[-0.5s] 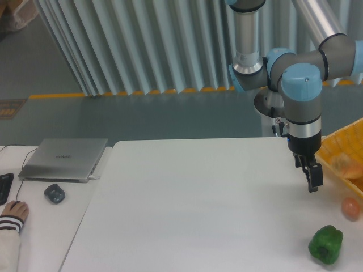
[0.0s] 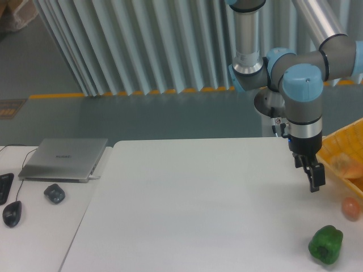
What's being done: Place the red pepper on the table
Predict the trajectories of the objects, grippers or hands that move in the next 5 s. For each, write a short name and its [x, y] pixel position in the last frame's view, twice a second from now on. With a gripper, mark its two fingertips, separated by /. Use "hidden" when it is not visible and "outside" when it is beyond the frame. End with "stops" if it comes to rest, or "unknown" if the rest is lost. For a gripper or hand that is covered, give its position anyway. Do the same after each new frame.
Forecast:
gripper: [315, 190]/[300, 168] [328, 183]/[310, 163] [351, 179]/[330, 160] outside outside outside outside outside outside outside outside

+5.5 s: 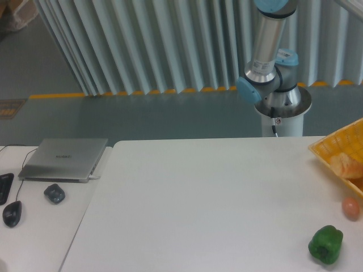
red pepper: hidden hidden hidden hidden hidden [356, 156] [327, 164] [304, 176] [298, 184] [292, 192] [302, 202]
gripper: outside outside outside outside outside outside/[362, 150] [334, 170]/[328, 156] [310, 188]/[302, 175] [301, 199]/[294, 186] [303, 200]/[294, 184] [306, 202]/[294, 180]

